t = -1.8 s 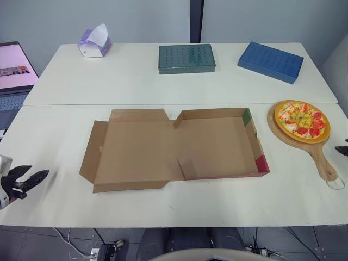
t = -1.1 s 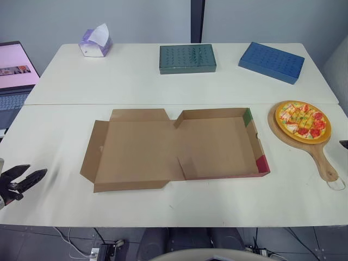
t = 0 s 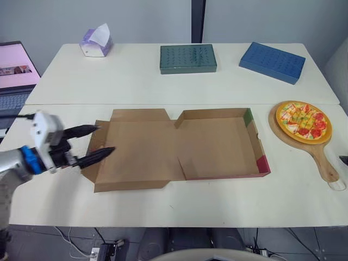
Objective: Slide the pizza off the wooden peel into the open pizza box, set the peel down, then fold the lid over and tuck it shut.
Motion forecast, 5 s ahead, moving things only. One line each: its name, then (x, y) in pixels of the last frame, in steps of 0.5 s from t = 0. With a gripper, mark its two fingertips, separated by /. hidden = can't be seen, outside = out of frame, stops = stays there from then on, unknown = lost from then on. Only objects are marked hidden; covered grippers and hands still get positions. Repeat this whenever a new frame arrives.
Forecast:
toy pizza: (303, 122) (303, 122) (303, 122) (302, 121) (298, 117) (295, 114) (294, 105) (287, 89) (251, 91) (238, 109) (236, 116)
wooden pizza peel: (302, 134) (302, 134) (302, 134) (301, 133) (298, 130) (295, 126) (294, 117) (287, 102) (256, 100) (247, 114) (246, 118)
left gripper: (101, 127)/(116, 148) (171, 125)/(172, 161) (179, 126)/(179, 163) (184, 126)/(182, 164) (183, 126)/(182, 163) (181, 125)/(181, 163) (176, 122)/(177, 158) (165, 115)/(168, 150) (157, 114)/(162, 147) (156, 116)/(162, 148) (159, 117)/(164, 149)
right gripper: (347, 141)/(339, 157) (347, 150)/(331, 166) (337, 151)/(316, 162) (329, 150)/(307, 158) (323, 147)/(306, 153) (318, 144)/(305, 149) (318, 135)/(306, 140) (317, 120)/(305, 126) (293, 111)/(285, 121) (283, 116)/(279, 129) (281, 118)/(278, 130)

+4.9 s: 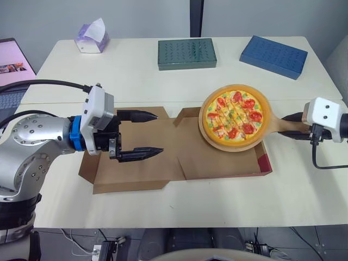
toy pizza: (235, 116) (238, 113) (239, 111) (233, 118) (218, 143) stops
wooden pizza peel: (245, 119) (247, 115) (248, 111) (249, 106) (257, 93) (283, 77) (310, 94) (304, 106) (299, 118) (295, 126) (294, 126)
left gripper: (158, 117)/(164, 150) (160, 116)/(165, 149) (162, 116)/(167, 148) (163, 115)/(168, 147) (164, 115)/(169, 147) (166, 116)/(170, 148) (169, 123)/(170, 158) (172, 122)/(174, 158) (176, 121)/(177, 159) (166, 119)/(171, 155) (135, 116)/(150, 143)
right gripper: (280, 119)/(277, 131) (283, 115)/(280, 127) (286, 110)/(282, 123) (287, 105)/(284, 119) (296, 95)/(291, 109) (325, 86)/(318, 100) (346, 115)/(336, 124) (338, 128)/(323, 135) (329, 142)/(310, 145) (314, 141)/(294, 147) (289, 119)/(274, 136)

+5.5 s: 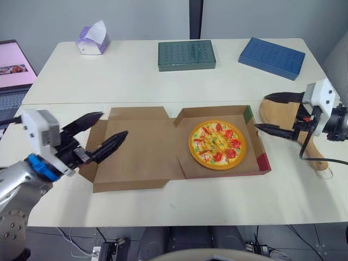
toy pizza: (219, 145) (219, 145) (219, 145) (219, 145) (219, 145) (219, 146) (207, 147) (197, 146) (187, 147) (177, 149) (176, 147)
cardboard pizza box: (176, 148) (176, 148) (176, 148) (176, 148) (177, 147) (170, 140) (159, 126) (156, 115) (165, 111) (177, 108) (179, 106)
left gripper: (103, 113)/(128, 132) (86, 168)/(85, 178) (105, 171)/(110, 190) (111, 171)/(116, 189) (115, 181)/(116, 184) (107, 171)/(108, 173) (93, 140)/(94, 143) (90, 117)/(90, 120) (108, 91)/(108, 94) (131, 65)/(130, 67) (134, 61)/(134, 63)
right gripper: (264, 97)/(254, 125) (221, 109)/(223, 140) (219, 112)/(222, 144) (221, 108)/(225, 141) (221, 108)/(225, 140) (223, 103)/(224, 135) (233, 97)/(231, 107) (237, 116)/(238, 119) (230, 141)/(231, 143) (220, 167)/(220, 169) (229, 108)/(222, 119)

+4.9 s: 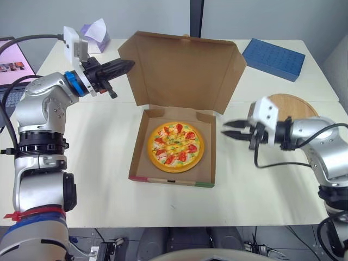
toy pizza: (176, 147) (175, 147) (175, 147) (176, 141) (175, 138) (173, 139) (172, 140) (170, 142) (168, 143) stops
wooden pizza peel: (293, 126) (293, 126) (293, 126) (293, 126) (293, 126) (290, 126) (287, 126) stops
cardboard pizza box: (179, 107) (178, 105) (178, 104) (179, 97) (179, 95) (175, 109) (170, 123) (166, 133) (164, 139) (162, 143) (166, 143)
left gripper: (135, 61)/(134, 64) (133, 60)/(133, 62) (132, 59)/(132, 61) (134, 52)/(135, 54) (136, 52)/(137, 54) (130, 73)/(132, 75) (125, 93)/(126, 96) (119, 110)/(121, 113) (116, 124)/(118, 127) (113, 137)/(116, 140) (109, 149)/(123, 157)
right gripper: (223, 125)/(221, 132) (233, 83)/(226, 94) (229, 70)/(229, 73) (228, 59)/(228, 62) (227, 63)/(227, 66) (222, 78)/(220, 81) (216, 93)/(214, 96) (212, 103)/(210, 106) (210, 116)/(208, 119) (207, 132)/(205, 135) (208, 143)/(201, 162)

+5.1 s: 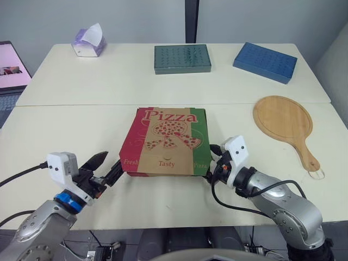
left gripper: (108, 152)/(125, 160) (113, 142)/(123, 149) (118, 133)/(122, 137) (132, 127)/(132, 130) (152, 129)/(152, 132) (158, 131)/(157, 133) (160, 136)/(160, 138) (163, 142)/(163, 144) (164, 140)/(164, 143) (165, 141)/(165, 143) (165, 143)/(165, 145)
right gripper: (208, 145)/(200, 167) (217, 147)/(211, 164) (227, 149)/(222, 160) (225, 150)/(222, 155) (211, 149)/(211, 151) (210, 154)/(210, 156) (214, 153)/(214, 156) (215, 151)/(214, 159) (204, 147)/(198, 179) (202, 142)/(195, 173) (199, 136)/(191, 165)

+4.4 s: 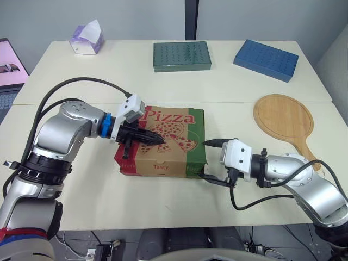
left gripper: (165, 141)/(165, 143) (165, 143)/(165, 145) (164, 145)/(163, 147) (161, 145)/(161, 147) (160, 144)/(160, 146) (160, 144)/(159, 146) (159, 144)/(159, 146) stops
right gripper: (202, 143)/(196, 174) (200, 137)/(192, 167) (202, 136)/(192, 165) (211, 143)/(203, 165) (213, 150)/(210, 160) (202, 158)/(202, 162) (205, 162)/(205, 164) (203, 148)/(198, 179) (200, 145)/(193, 175) (197, 142)/(188, 171) (200, 141)/(190, 169)

